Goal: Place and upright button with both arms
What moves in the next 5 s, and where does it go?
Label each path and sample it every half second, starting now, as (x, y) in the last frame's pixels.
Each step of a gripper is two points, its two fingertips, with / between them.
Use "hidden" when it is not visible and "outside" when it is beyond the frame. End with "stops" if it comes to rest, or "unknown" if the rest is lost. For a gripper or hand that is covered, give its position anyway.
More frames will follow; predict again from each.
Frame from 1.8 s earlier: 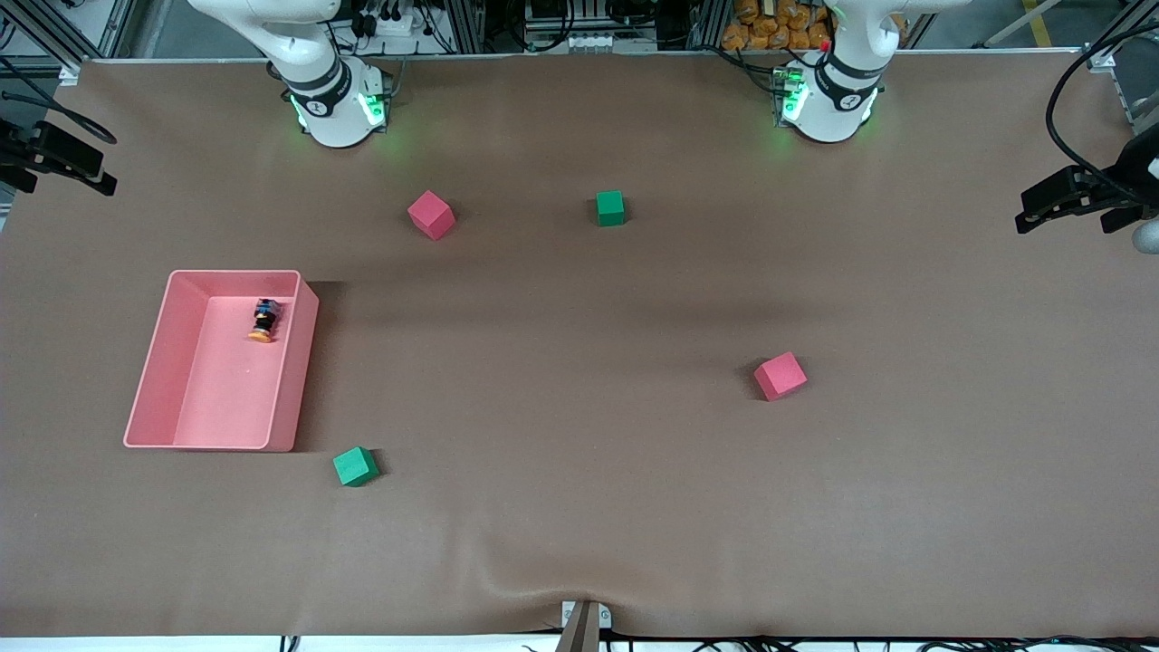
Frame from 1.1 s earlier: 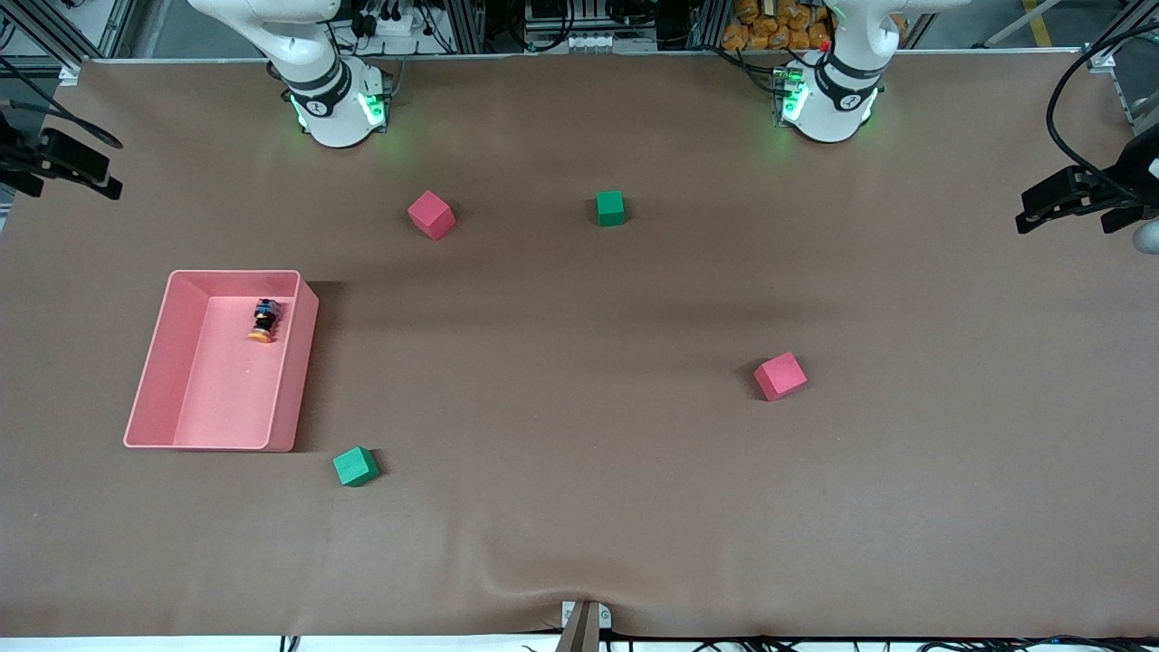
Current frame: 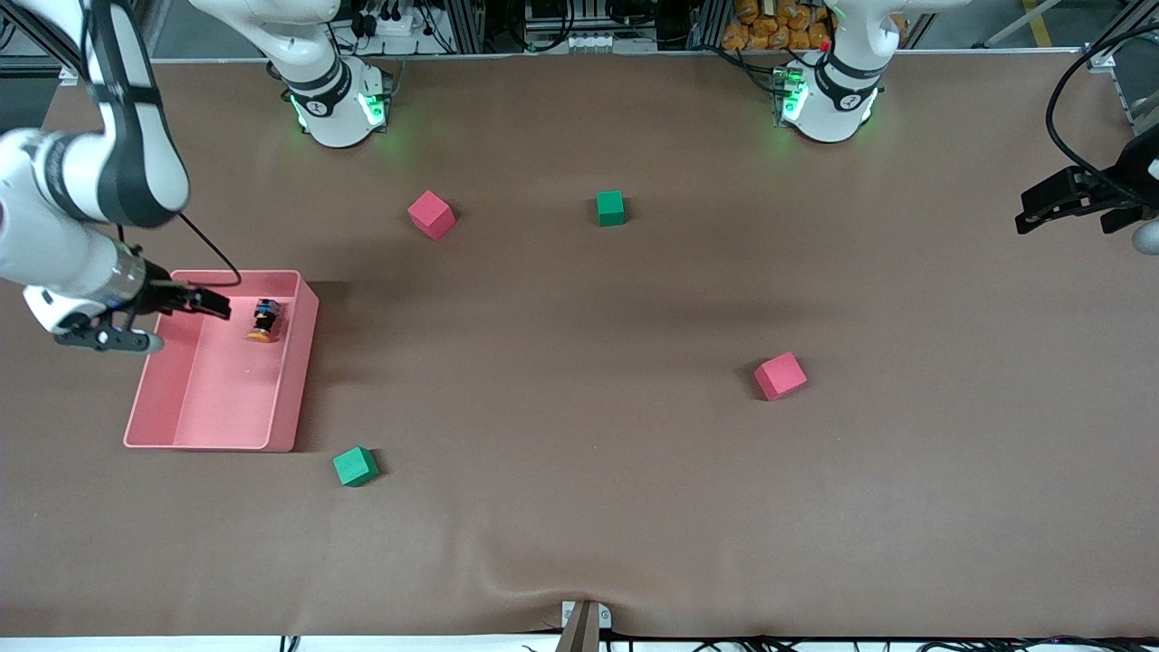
black push button with orange cap: (264, 321) (264, 321) (264, 321) (264, 321) (264, 321) (264, 320) (263, 319) (261, 318) (259, 318) (254, 317) (217, 314)
robot's right gripper: (171, 309)/(224, 314) (188, 340)/(237, 343) (221, 340)/(266, 342) (229, 334)/(273, 336) (229, 334)/(274, 335) (224, 330)/(269, 332) (222, 320)/(267, 322) (229, 317)/(273, 319) (248, 324)/(270, 325) (252, 324)/(268, 324) (207, 320)/(225, 320)

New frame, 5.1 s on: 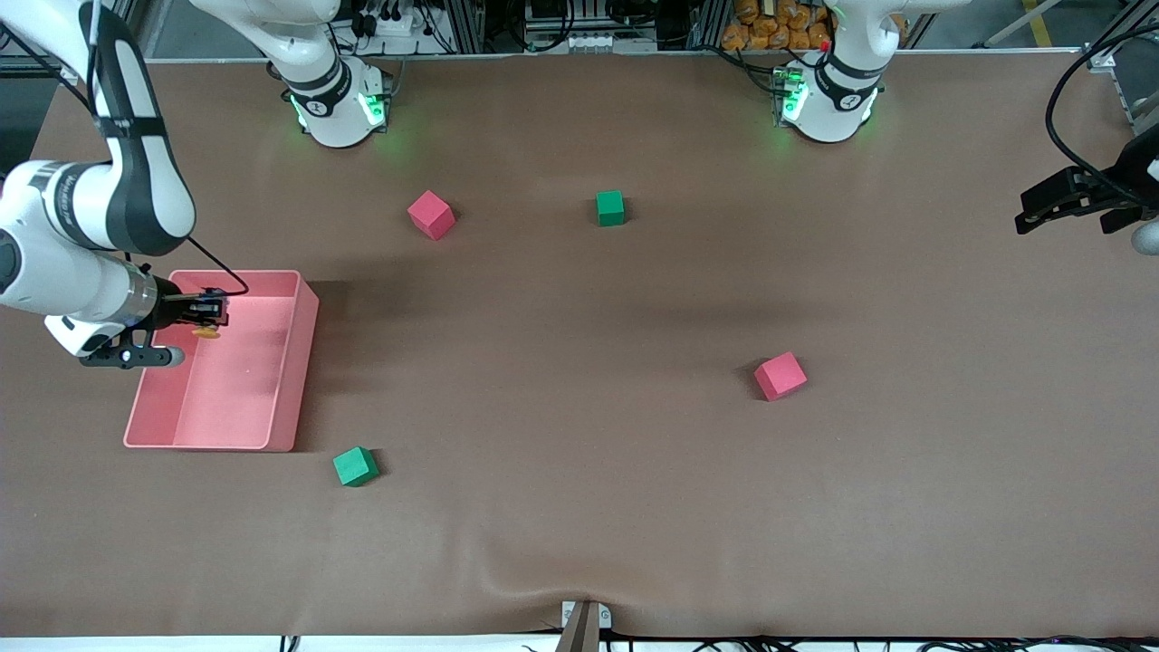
black push button with orange cap: (208, 313) (302, 315) (451, 317) (575, 320) (612, 334) (610, 350) stops
robot's left gripper: (1022, 228)/(1101, 226) (1021, 228)/(1101, 226) (1021, 228)/(1100, 226) (1022, 228)/(1101, 226) (1022, 228)/(1101, 226) (1022, 228)/(1101, 226) (1017, 227)/(1097, 226) (1005, 224)/(1082, 223) (951, 234)/(1022, 238) (873, 252)/(940, 264) (758, 286)/(819, 293)
robot's right gripper: (204, 320)/(223, 319) (288, 331)/(309, 325) (428, 337)/(447, 332) (547, 336)/(565, 335) (585, 353)/(602, 353) (590, 347)/(623, 347) (531, 322)/(583, 328) (414, 317)/(474, 315) (319, 332)/(379, 318) (216, 319)/(280, 308) (161, 304)/(224, 298)

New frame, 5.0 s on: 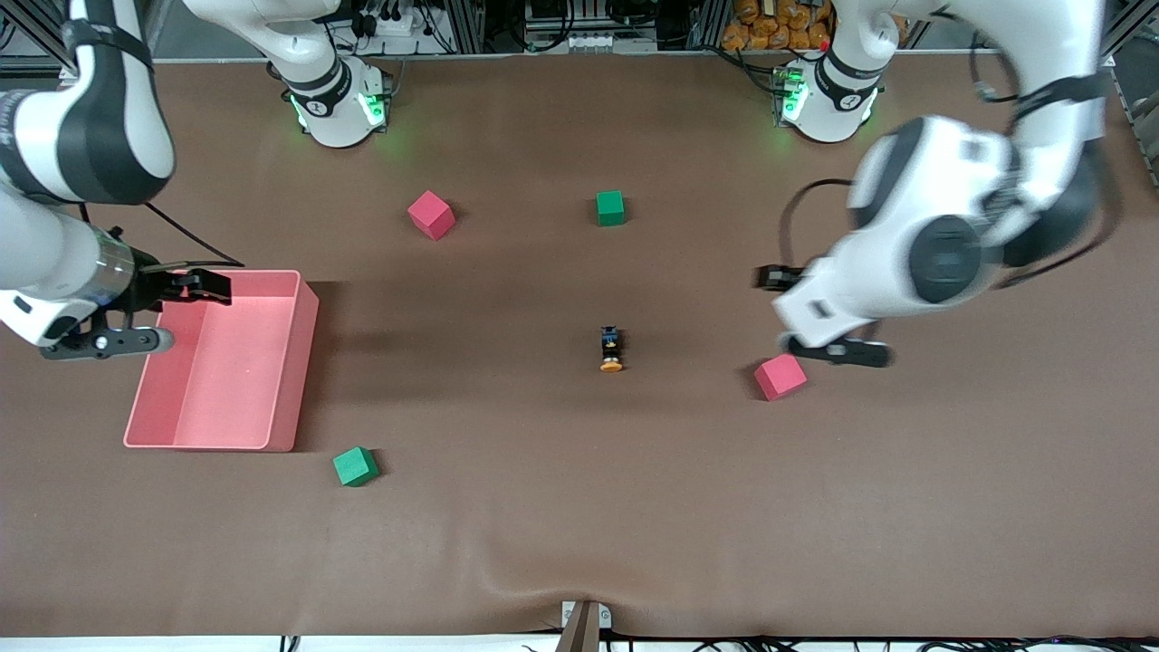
black push button with orange cap: (610, 350) hidden hidden hidden hidden hidden hidden hidden hidden (560, 317) (579, 302)
robot's left gripper: (767, 285)/(829, 293) (661, 308)/(718, 310) (602, 332)/(653, 331) (591, 341)/(640, 337) (591, 351)/(637, 346) (590, 353)/(627, 349) (598, 354)/(615, 352) (590, 354)/(606, 351) (558, 333)/(574, 327) (547, 321)/(563, 316) (572, 308)/(586, 298)
robot's right gripper: (162, 304)/(225, 298) (120, 298)/(184, 292) (102, 288)/(170, 283) (74, 271)/(146, 267) (68, 243)/(140, 244) (66, 230)/(138, 237) stops

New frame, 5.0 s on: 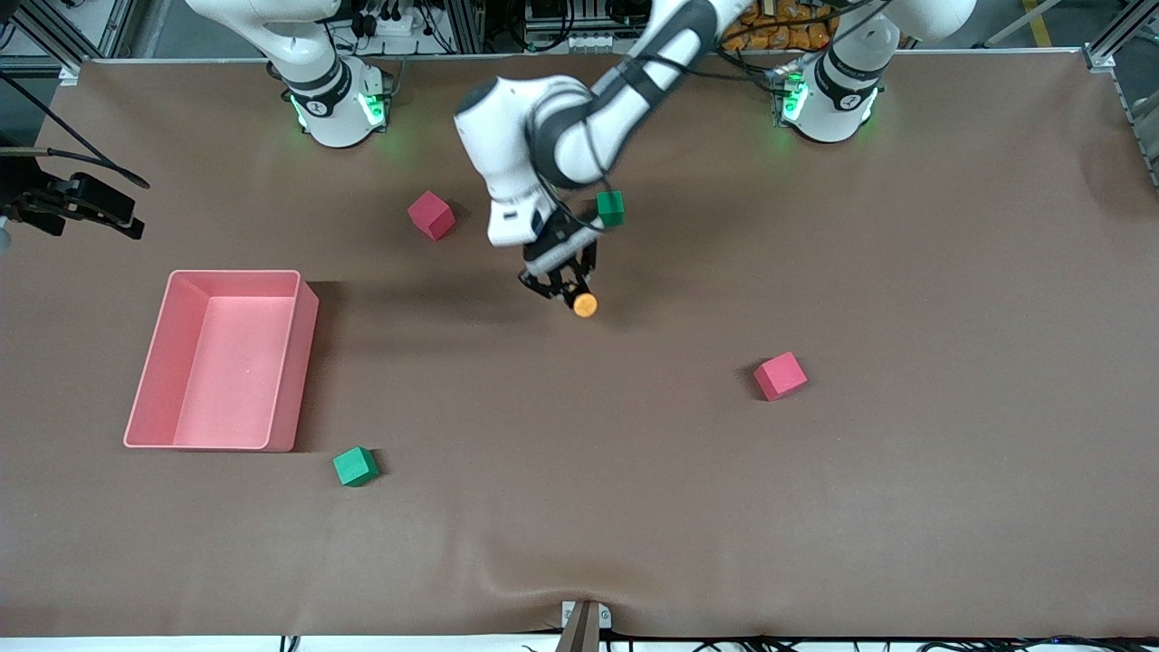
robot's left gripper: (570, 304)/(584, 294) (561, 306)/(574, 297) (576, 310)/(589, 302) (574, 313)/(588, 305) (582, 320)/(595, 313) (583, 318)/(597, 311) (585, 317)/(599, 310) (568, 323)/(603, 306) (560, 318)/(596, 302) (544, 304)/(582, 286) (545, 297)/(582, 278)

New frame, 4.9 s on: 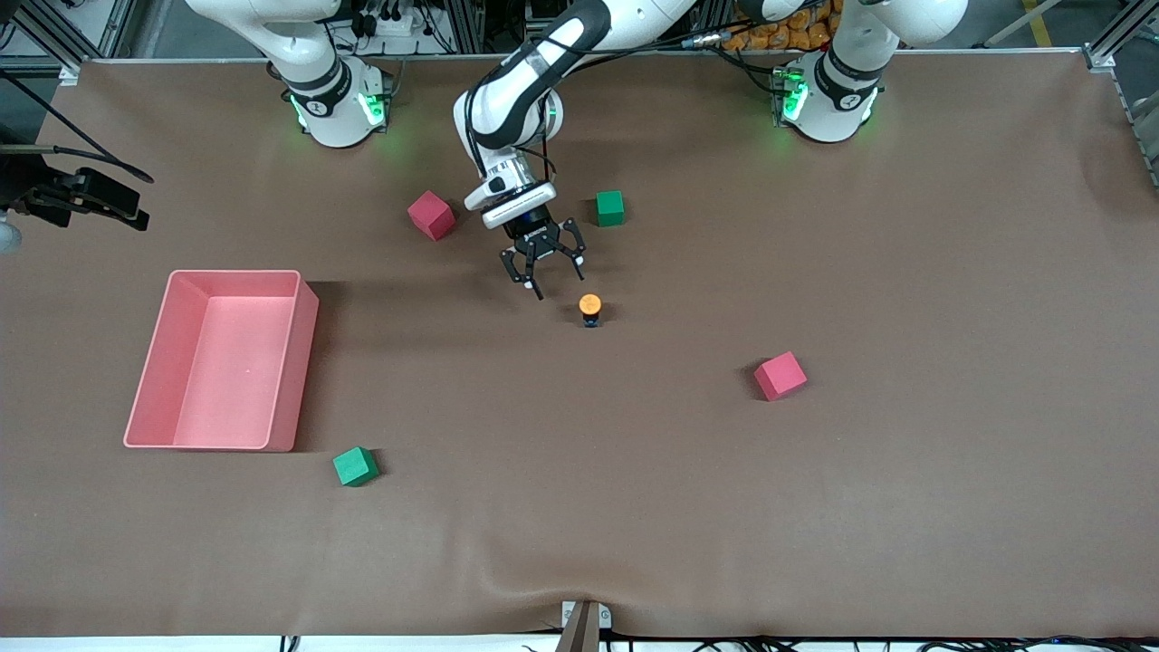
robot's left gripper: (544, 299)/(582, 281) (541, 293)/(585, 279) (608, 318)/(661, 308) (703, 340)/(758, 321) (757, 337)/(814, 318) (835, 338)/(905, 321) (953, 319)/(1021, 305) (1001, 237)/(1073, 227) (997, 176)/(1070, 167) (1030, 196)/(1105, 189) (1020, 204)/(1098, 198)
robot's right gripper: (71, 220)/(143, 223) (72, 220)/(144, 223) (73, 220)/(145, 223) (73, 220)/(146, 223) (70, 210)/(143, 214) (55, 193)/(128, 199) stops

